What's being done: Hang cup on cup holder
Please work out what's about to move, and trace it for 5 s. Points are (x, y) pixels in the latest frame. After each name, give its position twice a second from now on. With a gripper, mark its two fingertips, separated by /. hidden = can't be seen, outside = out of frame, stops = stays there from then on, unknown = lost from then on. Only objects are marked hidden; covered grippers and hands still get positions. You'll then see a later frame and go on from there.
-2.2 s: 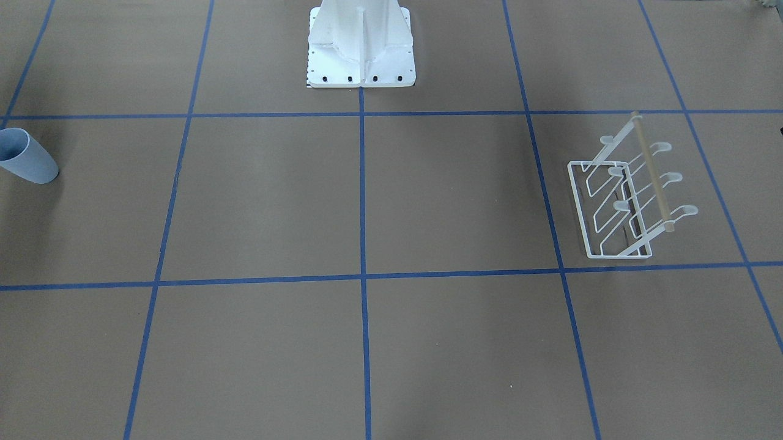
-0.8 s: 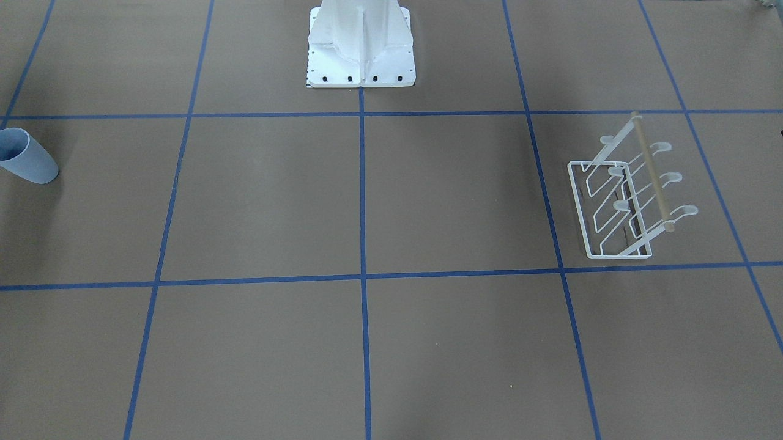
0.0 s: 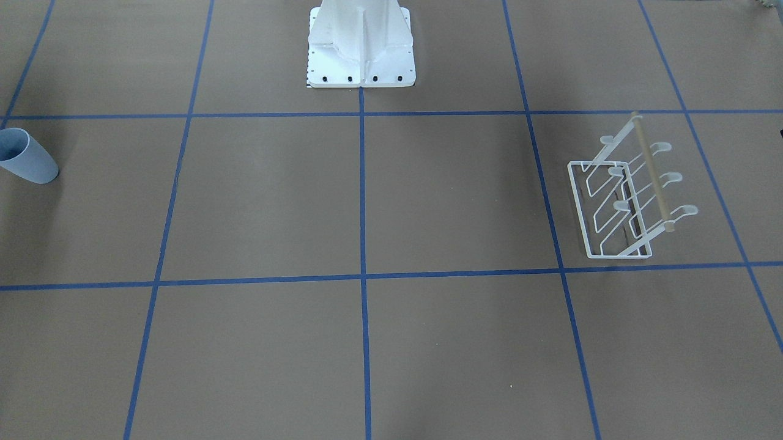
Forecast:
robot's right gripper: outside outside outside (2, 145)/outside (13, 147)/outside (24, 146)/outside (31, 146)/outside (33, 150)/outside (26, 155)/(11, 159) (7, 156)/(4, 156) (13, 155)/(11, 156)

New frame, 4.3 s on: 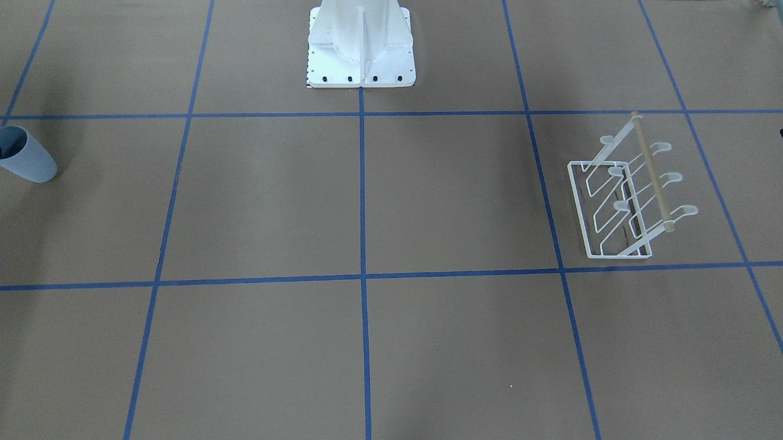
light blue cup: (26, 154) (31, 162) (36, 170) (65, 178) (117, 186) (171, 185) (226, 155) (262, 103) (298, 52) (318, 25) (328, 10)
robot's left gripper: outside outside outside/(779, 150) outside/(732, 172) (712, 194)/(664, 183) (633, 182)/(594, 171) (540, 152)/(511, 141) (494, 133)/(468, 124) (445, 131)/(438, 117) (427, 103)/(434, 87) (399, 54)/(410, 28)
robot's right gripper: (14, 157)/(12, 157) (8, 154)/(5, 154) (22, 165)/(20, 165) (35, 179)/(33, 180) (95, 189)/(94, 190) (171, 174)/(170, 175) (223, 148)/(223, 149) (269, 96)/(268, 97) (294, 55)/(294, 57) (305, 24)/(305, 26) (317, 10)/(317, 12)

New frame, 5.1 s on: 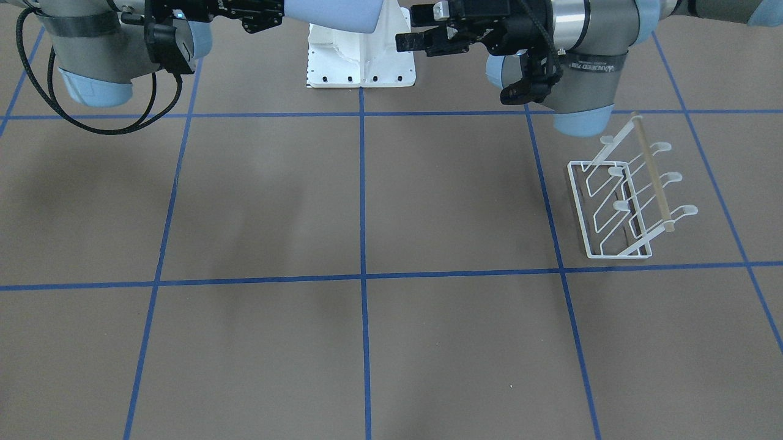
light blue cup: (332, 6) (338, 2) (344, 0) (348, 0) (350, 0) (352, 0) (353, 0) (354, 0) (372, 20) (408, 60) (463, 104)
robot's left gripper: (395, 44)/(407, 17) (388, 26)/outside (380, 15)/outside (374, 5)/outside outside outside outside outside (378, 4)/outside (418, 59)/(420, 31) (480, 127)/(467, 106)
robot's right gripper: (318, 8)/(318, 10) (323, 2)/(323, 5) outside outside outside outside outside outside/(330, 5) (299, 2)/(303, 46) (239, 87)/(236, 127) (166, 163)/(146, 195)

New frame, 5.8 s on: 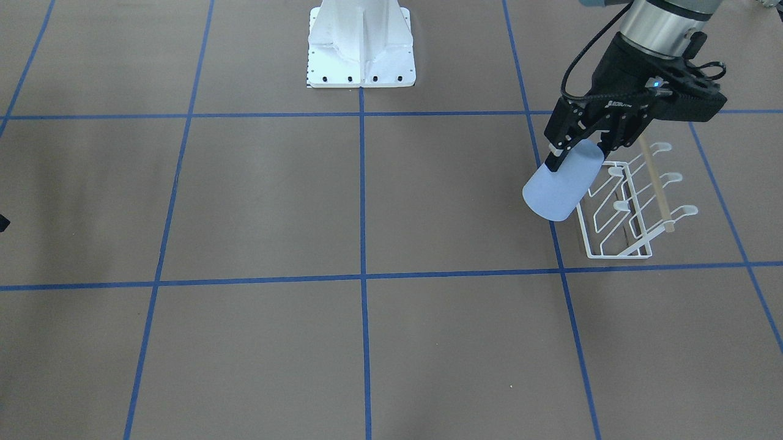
light blue cup: (563, 181) (594, 180) (625, 180) (630, 188) (627, 198) (633, 200) (635, 203) (631, 206) (627, 209) (620, 213) (613, 217)
robot's left gripper: (586, 170)/(550, 169) (621, 158)/(582, 165) (654, 163)/(613, 171) (660, 174)/(621, 184) (655, 185)/(619, 193) (664, 188)/(628, 198) (664, 188)/(629, 198) (662, 191)/(627, 202) (653, 197)/(619, 207) (648, 202)/(614, 212) (651, 201)/(610, 212)
robot's right gripper: (24, 228)/outside outside outside outside outside outside outside outside stops

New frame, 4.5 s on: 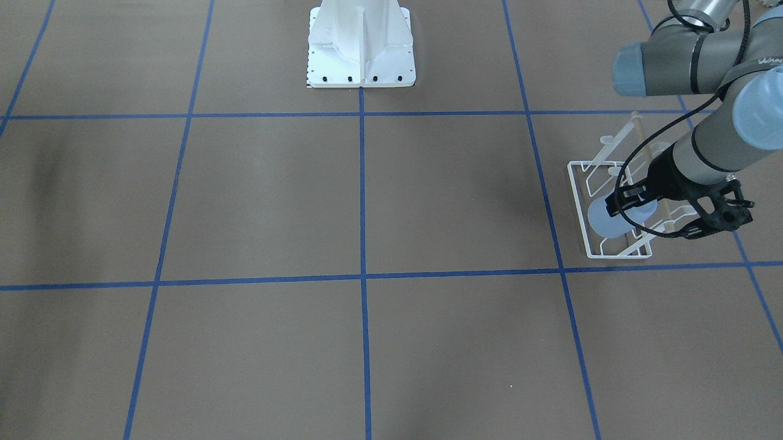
light blue cup: (620, 213) (614, 217) (608, 220) stops
robot's left gripper: (648, 202)/(614, 212) (649, 201)/(611, 212) (649, 196)/(604, 208) (693, 181)/(644, 185) outside/(752, 172) outside outside outside outside outside outside

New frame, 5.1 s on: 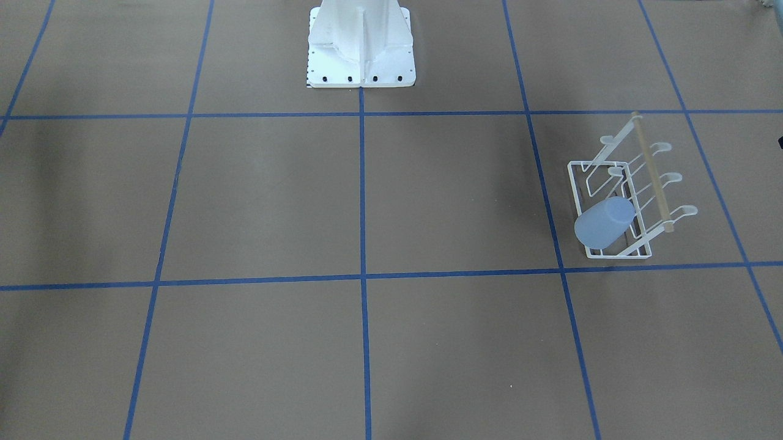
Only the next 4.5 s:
robot's left gripper: outside outside outside outside/(781, 132) stops

